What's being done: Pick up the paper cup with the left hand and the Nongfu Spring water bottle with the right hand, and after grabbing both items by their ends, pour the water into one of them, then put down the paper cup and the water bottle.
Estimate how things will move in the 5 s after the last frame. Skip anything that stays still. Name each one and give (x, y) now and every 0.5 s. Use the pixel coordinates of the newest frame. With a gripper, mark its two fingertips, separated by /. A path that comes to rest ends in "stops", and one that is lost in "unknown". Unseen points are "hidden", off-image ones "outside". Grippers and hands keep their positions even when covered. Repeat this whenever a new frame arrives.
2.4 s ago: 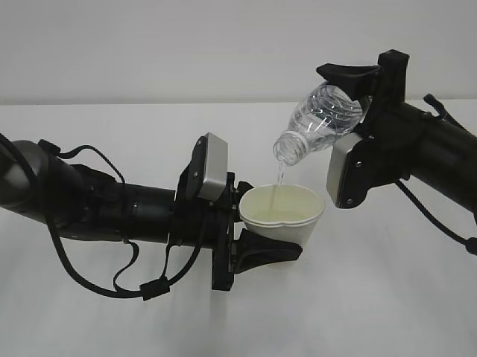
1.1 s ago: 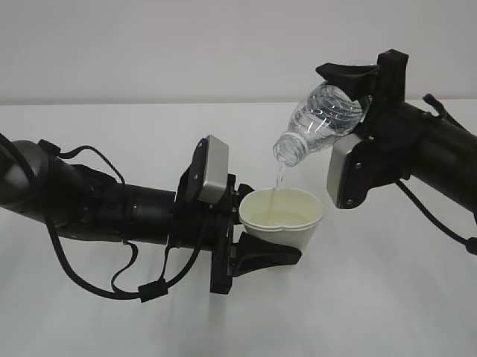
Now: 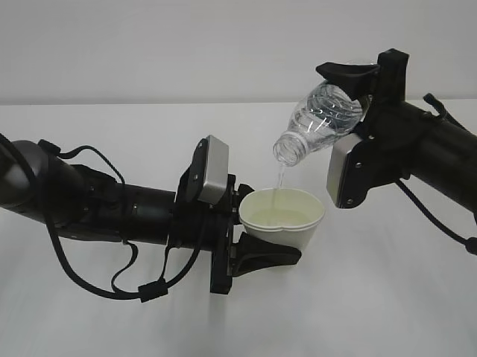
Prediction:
white paper cup: (281, 222) (281, 222) (281, 222) (281, 222) (281, 220) (281, 217) (281, 216) (281, 215) stops
clear plastic water bottle: (327, 114) (327, 114) (327, 114) (327, 114) (327, 114) (327, 112) (327, 111) (326, 111) (327, 110) (329, 109) (332, 104)
robot's left gripper: (292, 222)/(296, 252) (292, 222)/(296, 252) (292, 222)/(296, 252) (292, 222)/(296, 252) (292, 220)/(297, 249) (292, 217)/(297, 246) (291, 217)/(297, 246) (291, 215)/(297, 243) (291, 214)/(297, 242) stops
robot's right gripper: (319, 108)/(324, 71) (319, 108)/(324, 71) (318, 108)/(324, 71) (318, 108)/(324, 71) (318, 108)/(324, 71) (318, 107)/(324, 70) (318, 105)/(324, 68) (317, 105)/(323, 68) (317, 105)/(324, 68) (317, 105)/(324, 67) (319, 102)/(332, 63)

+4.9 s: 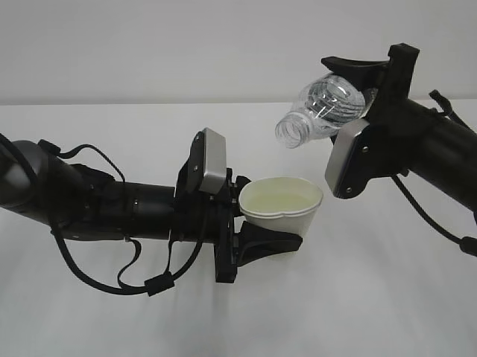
white paper cup: (281, 211) (280, 211) (279, 210) (276, 192) (264, 176) (244, 160) (225, 144) (199, 133) (175, 122) (152, 113) (135, 108)
clear plastic water bottle: (331, 106) (337, 97) (345, 89) (361, 91) (374, 90) (384, 87) (394, 83) stops
robot's left gripper: (291, 211)/(297, 239) (291, 211)/(297, 239) (290, 209)/(297, 236) (287, 192)/(297, 217) (283, 179)/(294, 201) (260, 159)/(274, 177) (234, 145)/(247, 161) (207, 131)/(222, 146) (177, 119)/(192, 131) (156, 113)/(173, 123) (141, 111)/(160, 120)
robot's right gripper: (317, 103)/(328, 65) (320, 100)/(337, 61) (324, 96)/(347, 58) (337, 101)/(364, 65) (348, 102)/(380, 71) (356, 98)/(391, 70) (359, 96)/(396, 70) stops

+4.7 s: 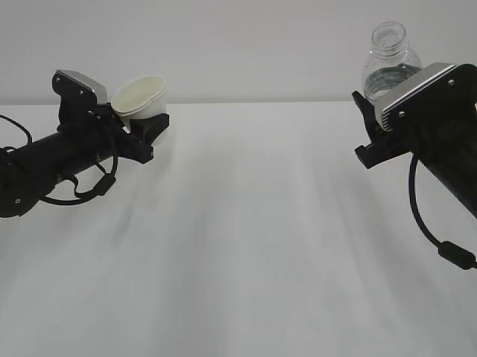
white paper cup: (142, 109) (129, 107) (112, 107) (93, 117) (93, 137) (95, 143) (98, 149) stops
robot's left gripper: (146, 109)/(165, 118) (134, 110)/(154, 118) (112, 108)/(133, 114) (92, 115)/(113, 121) (97, 146)/(116, 152) (98, 149)/(119, 155) (93, 153)/(124, 162) (86, 147)/(118, 156) (78, 157)/(111, 166) (66, 160)/(100, 169) (59, 160)/(93, 169)
robot's right gripper: (360, 98)/(396, 73) (360, 98)/(396, 73) (359, 100)/(395, 76) (359, 101)/(395, 76) (359, 102)/(395, 77) (358, 104)/(394, 80) (358, 105)/(394, 81) (358, 105)/(394, 81) (358, 105)/(394, 81) (359, 105)/(394, 81) (362, 102)/(399, 82)

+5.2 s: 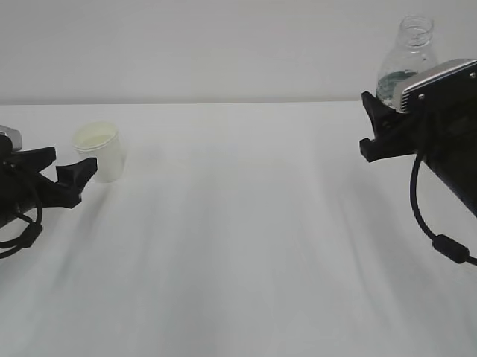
clear plastic water bottle: (406, 85) (427, 82) (435, 96) (419, 119) (403, 126) (416, 127) (410, 128) (402, 133) (398, 133) (394, 133) (391, 135)
robot's right gripper: (369, 100)/(407, 83) (389, 95)/(429, 86) (399, 110)/(438, 107) (383, 131)/(420, 127) (369, 138)/(404, 134) (384, 139)/(417, 135) (380, 139)/(412, 136) (377, 141)/(407, 139) (372, 144)/(402, 142) (364, 144)/(395, 141) (362, 146)/(397, 142)

